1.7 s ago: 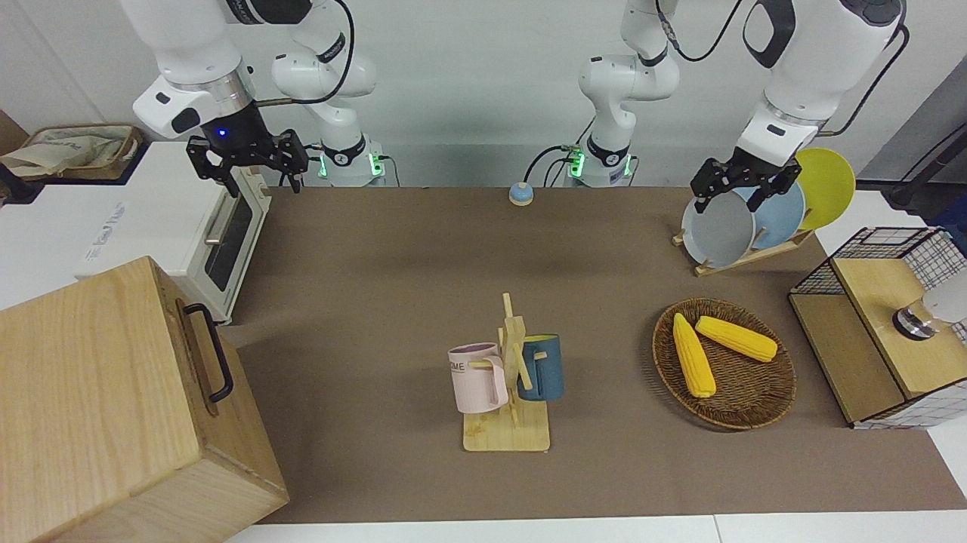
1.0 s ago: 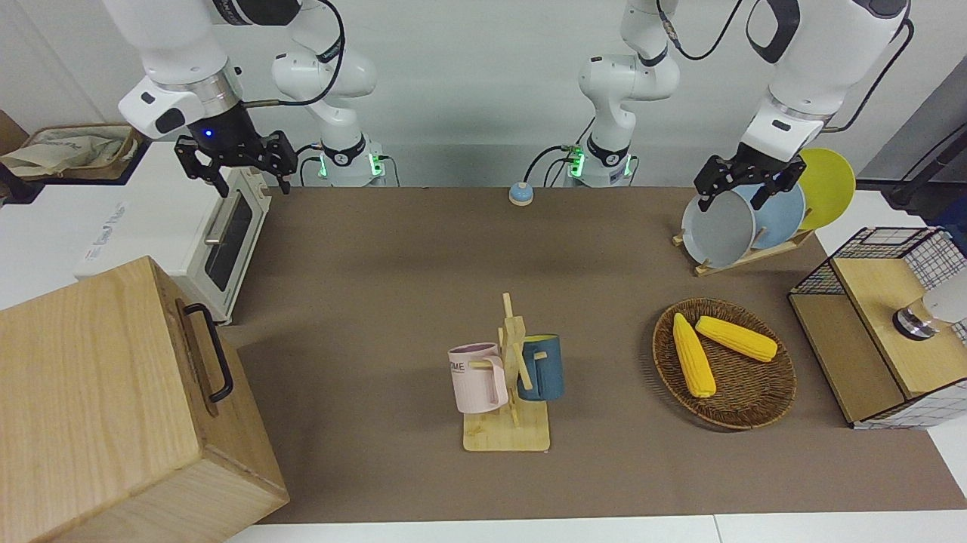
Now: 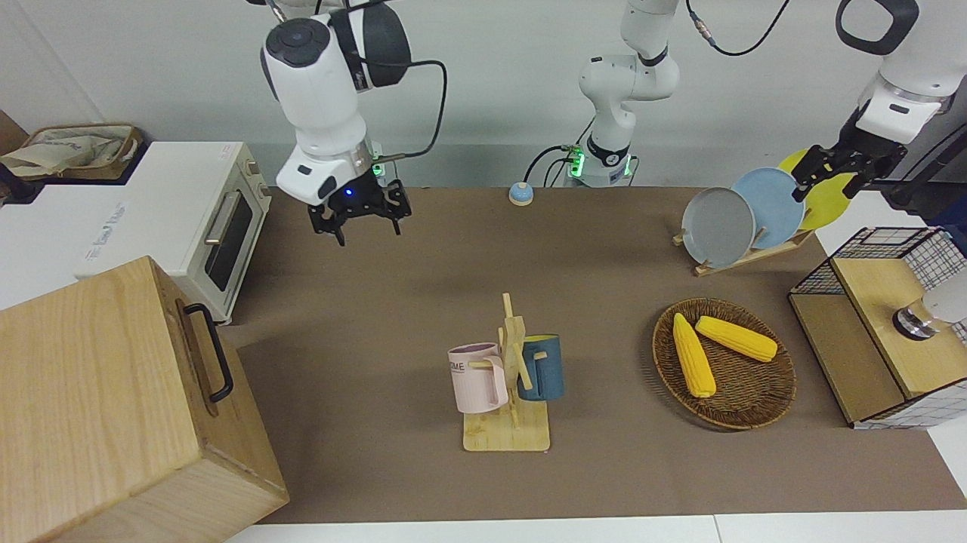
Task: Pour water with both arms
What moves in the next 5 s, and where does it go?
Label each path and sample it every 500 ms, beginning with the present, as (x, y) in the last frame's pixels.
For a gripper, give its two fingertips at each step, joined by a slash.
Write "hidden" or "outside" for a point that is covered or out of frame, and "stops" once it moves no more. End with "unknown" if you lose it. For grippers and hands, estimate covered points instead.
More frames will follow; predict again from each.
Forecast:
pink mug: (478, 377) (478, 377) (478, 377) (478, 377) (478, 377) (479, 376) (478, 375) (446, 379) (405, 374) (417, 351) (465, 318)
white bottle with metal cap: (940, 306) (940, 306) (940, 306) (940, 306) (940, 306) (940, 306) (940, 306) (943, 306) (950, 304) (940, 284) (917, 252)
left gripper: (341, 246)/(399, 235) (383, 298)/(437, 281) (419, 346)/(470, 324) (425, 364)/(472, 341) (438, 372)/(466, 355) (448, 374)/(457, 365) (445, 376)/(452, 369) (413, 378)/(421, 371) (373, 371)/(381, 365) (389, 348)/(396, 342) (442, 314)/(450, 308)
right gripper: (796, 201)/(848, 198) (842, 201)/(892, 204) (886, 204)/(935, 212) (908, 234)/(957, 238) (920, 272)/(965, 270) (926, 290)/(965, 288) (931, 300)/(965, 300) (939, 305)/(965, 305) (950, 302)/(965, 302) (935, 284)/(952, 284) (901, 258)/(930, 256)

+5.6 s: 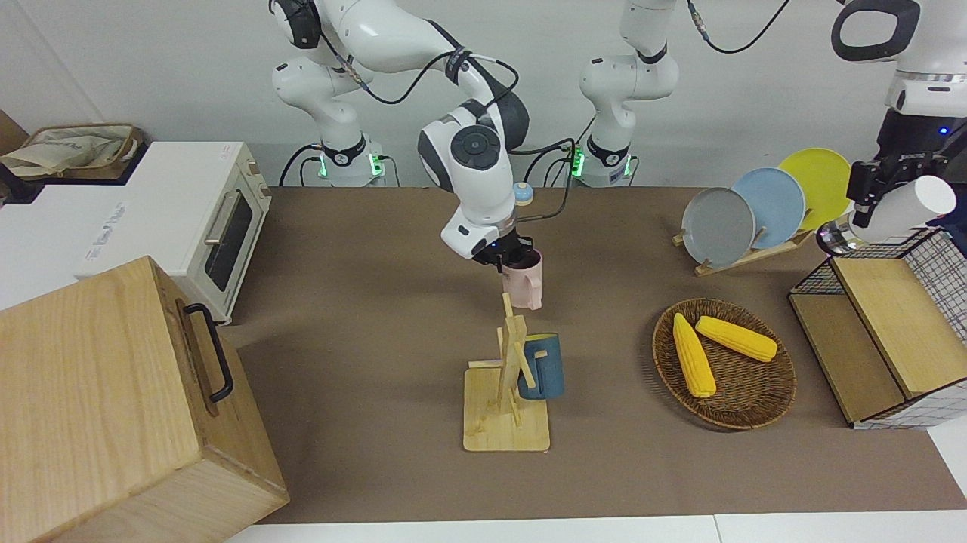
pink mug: (523, 279) (554, 277) (569, 276) stops
white bottle with metal cap: (890, 214) (804, 197) (757, 183) (749, 186) (718, 192) (677, 192) (641, 190) (610, 195) (593, 213) (586, 227) (581, 233)
left gripper: (506, 273)/(514, 267) (539, 266)/(546, 260) (550, 264)/(566, 259) (532, 260)/(576, 258) (461, 234)/(512, 237) (340, 219)/(396, 219) (250, 211)/(310, 210) (225, 204)/(286, 203) (226, 202)/(286, 201) (232, 201)/(293, 200) (234, 201)/(295, 199)
right gripper: (860, 226)/(904, 223) (778, 207)/(817, 203) (732, 192)/(771, 189) (725, 194)/(763, 191) (695, 200)/(733, 197) (655, 197)/(693, 197) (620, 193)/(657, 195) (592, 197)/(627, 200) (575, 214)/(611, 216) (567, 228)/(603, 231) (562, 232)/(597, 237)

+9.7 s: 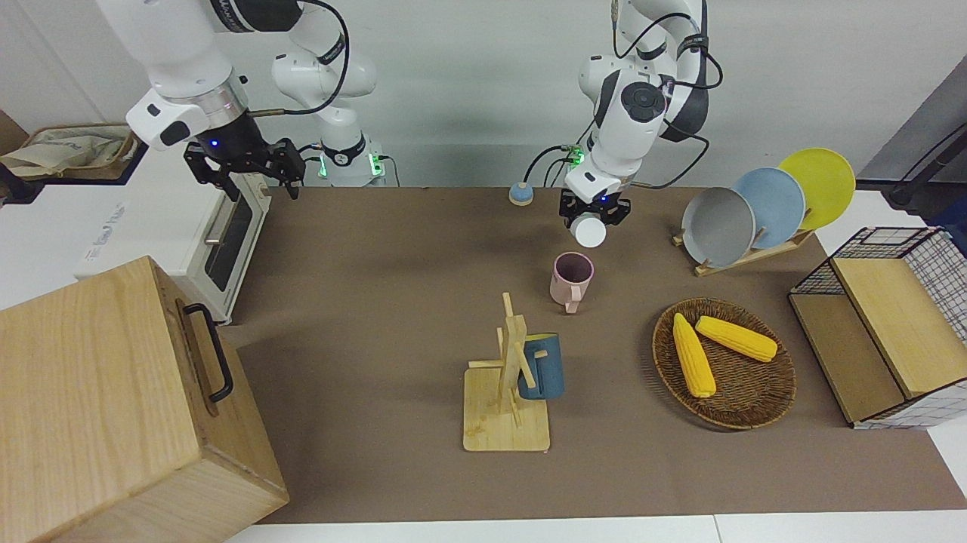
white bottle with metal cap: (586, 228) (592, 227) (616, 223) (668, 224) (740, 218) (836, 217) (904, 236) (934, 254) (945, 272) (942, 282) (938, 286)
right gripper: (568, 228)/(603, 232) (574, 229)/(609, 232) (595, 229)/(633, 229) (645, 232)/(683, 230) (716, 228)/(755, 225) (807, 229)/(849, 226) (877, 247)/(921, 244) (920, 259)/(957, 259) (937, 275)/(965, 277) (930, 286)/(964, 287) (924, 290)/(963, 292)

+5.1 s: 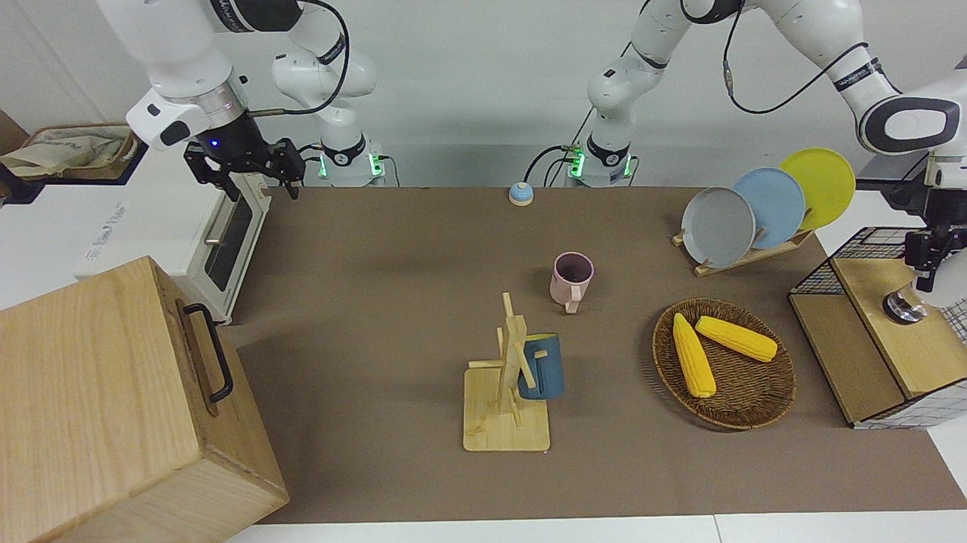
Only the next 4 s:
right gripper: (923, 291)/(962, 293) (923, 291)/(963, 292) (917, 288)/(965, 290) (903, 265)/(953, 266) (888, 243)/(940, 243) (859, 229)/(910, 231) (819, 220)/(869, 226) (772, 218)/(824, 223) (725, 216)/(780, 220)

